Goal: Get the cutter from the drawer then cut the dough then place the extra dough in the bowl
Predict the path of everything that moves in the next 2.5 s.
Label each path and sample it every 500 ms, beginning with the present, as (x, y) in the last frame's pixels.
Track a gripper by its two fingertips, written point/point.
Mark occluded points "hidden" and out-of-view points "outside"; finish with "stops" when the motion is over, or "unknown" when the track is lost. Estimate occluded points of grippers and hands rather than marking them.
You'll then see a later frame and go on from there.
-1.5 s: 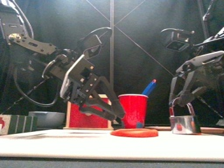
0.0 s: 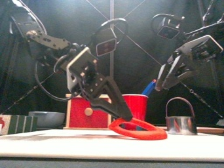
red dough ring: (138, 129) (122, 101) (105, 78) (78, 71) (55, 106) (54, 117)
robot's left gripper: (113, 109)/(115, 106) (112, 86)/(115, 82) (99, 64)/(102, 59) (76, 60)/(79, 57) (52, 76)/(57, 72) (51, 85)/(59, 80)
robot's right gripper: (168, 79)/(157, 84) (168, 80)/(157, 85) (165, 81)/(155, 86) (160, 77)/(151, 82) (158, 76)/(149, 80) (154, 73)/(146, 78)

